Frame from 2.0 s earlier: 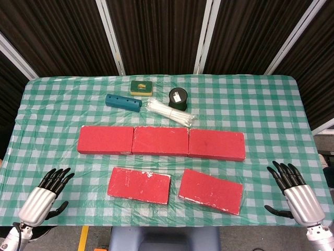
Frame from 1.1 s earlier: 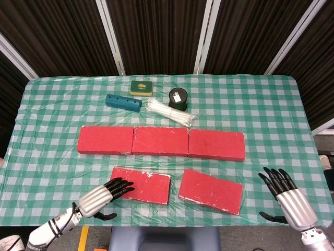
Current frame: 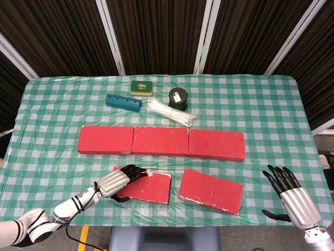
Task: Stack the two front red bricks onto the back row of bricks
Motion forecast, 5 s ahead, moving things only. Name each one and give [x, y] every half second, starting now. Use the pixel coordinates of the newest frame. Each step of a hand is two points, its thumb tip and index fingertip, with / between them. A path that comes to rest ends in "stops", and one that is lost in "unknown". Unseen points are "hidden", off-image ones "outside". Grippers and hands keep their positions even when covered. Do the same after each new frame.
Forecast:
red brick: [140, 185] [141, 183] [140, 183] [138, 181] [134, 166] [137, 143] [141, 134] [142, 137] [140, 138] stops
left hand: [129, 198]/[148, 175] [129, 196]/[147, 172] [128, 195]/[145, 170] [126, 193]/[143, 167] [123, 179]/[138, 152] [127, 158]/[140, 129] [132, 149]/[144, 121] [133, 150]/[145, 123] [132, 151]/[143, 124] stops
right hand: [262, 210]/[262, 171] [261, 210]/[262, 170] [260, 210]/[260, 171] [260, 211]/[260, 172] [261, 210]/[261, 171] [263, 207]/[264, 168] [268, 203]/[272, 164] [268, 203]/[272, 164] [267, 203]/[271, 164] stops

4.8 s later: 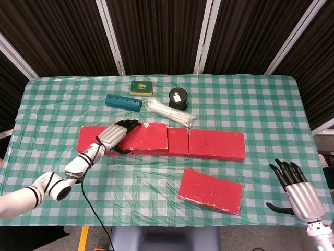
red brick: [211, 191] [211, 191] [211, 191] [211, 191] [211, 191] [211, 191] [212, 191] [213, 173] [201, 143] [206, 133] [206, 134]
left hand: [130, 151]/[141, 124] [130, 151]/[141, 124] [129, 152]/[140, 124] [113, 159]/[124, 129] [75, 195]/[80, 164] [74, 196]/[79, 165] [74, 196]/[79, 165] [73, 196]/[78, 165] [75, 196]/[81, 166] [75, 193]/[80, 164] [74, 193]/[80, 163]
right hand: [266, 203]/[269, 165] [265, 204]/[269, 165] [265, 203]/[269, 165] [252, 206]/[256, 167] [217, 215]/[216, 177] [210, 209]/[210, 174] [209, 206]/[210, 172] [213, 190]/[214, 154] [201, 160]/[195, 123] [205, 147]/[200, 114] [204, 147]/[201, 115]

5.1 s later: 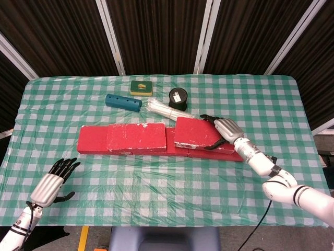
red brick: [206, 135] [203, 139] [200, 139] [198, 139] [197, 141] stops
right hand: [204, 148]/[200, 116] [203, 151]/[197, 119] [200, 152]/[194, 119] [199, 152]/[192, 119] [199, 153]/[192, 121] [198, 152]/[192, 119] [197, 152]/[191, 120] [197, 153]/[190, 121] [207, 147]/[201, 114] [232, 155]/[226, 126] [235, 160]/[229, 133]

